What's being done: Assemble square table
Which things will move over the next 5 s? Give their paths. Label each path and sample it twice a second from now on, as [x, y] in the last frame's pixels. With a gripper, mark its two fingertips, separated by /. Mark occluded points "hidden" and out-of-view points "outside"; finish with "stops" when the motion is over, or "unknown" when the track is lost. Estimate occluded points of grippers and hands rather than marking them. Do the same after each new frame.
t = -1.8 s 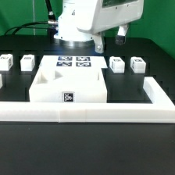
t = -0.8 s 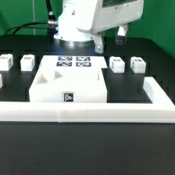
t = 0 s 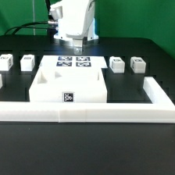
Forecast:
white square tabletop: [69, 84] [69, 84] [69, 84] [69, 85] [68, 85] [65, 86] [75, 87] [104, 91] [116, 94] stops
gripper: [79, 53]/[83, 45] [79, 53]/[79, 45] [66, 65]/[64, 58] [71, 77]/[74, 68] [72, 75]/[73, 71] [72, 73]/[72, 72] [82, 74]/[82, 73] [112, 79]/[112, 78] [114, 80]/[113, 79] [114, 83]/[112, 76] [114, 85]/[112, 74]

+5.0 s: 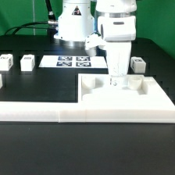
gripper: [114, 85]/[112, 74] [114, 78]/[113, 68] [129, 58]/[138, 52] [133, 54]/[151, 50] [134, 57]/[157, 55] [135, 59]/[159, 57] [133, 59]/[156, 59] [131, 59]/[153, 59] [131, 59]/[152, 60] [131, 63]/[152, 63] [135, 63]/[148, 63]

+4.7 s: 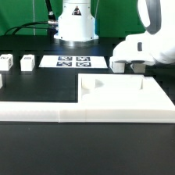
white table leg: [138, 65] [140, 65] [140, 65] [139, 48] [134, 32] [138, 30] [142, 28] [149, 37] [151, 47] [151, 58] [151, 67]
gripper: [131, 63]/[152, 63] [137, 63]/[146, 63] [137, 63]/[146, 63] [134, 47]/[144, 47] [128, 29]/[140, 29] [130, 25]/[142, 24] [135, 22]/[149, 21] [138, 30]/[152, 29] [141, 38]/[156, 37] [140, 54]/[154, 52] [140, 67]/[154, 66]

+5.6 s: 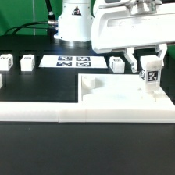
white table leg: [150, 77] [150, 80] [149, 81] [148, 82] [148, 82] [148, 82] [148, 82] [148, 82] [148, 82] [150, 82] [148, 81]
gripper: [140, 71]/[155, 69] [139, 75]/[153, 73] [140, 75]/[154, 73] [132, 76]/[162, 73] [131, 76]/[162, 73] [131, 65]/[164, 62] [129, 68]/[163, 64] [129, 74]/[161, 69] [134, 76]/[162, 71] [140, 75]/[155, 73] [141, 73]/[156, 74]

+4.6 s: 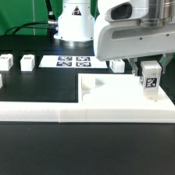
gripper: [141, 75]/[155, 73] [143, 72]/[157, 74] [145, 72]/[157, 75] [154, 72]/[159, 77] [149, 71]/[162, 79] [139, 71]/[169, 76] [134, 75]/[169, 73] [139, 76]/[165, 74] [144, 74]/[159, 76] [150, 74]/[158, 77] [153, 74]/[159, 78]

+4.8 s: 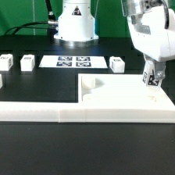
gripper: [153, 74]/[158, 78] [144, 74]/[166, 78] [139, 76]/[170, 76] [141, 76]/outside [146, 75]/[165, 74] [149, 73]/[161, 75] [153, 74]/[159, 76] [146, 75]/[171, 77] [141, 76]/[173, 76] [129, 78]/[163, 75] [133, 78]/[162, 75]

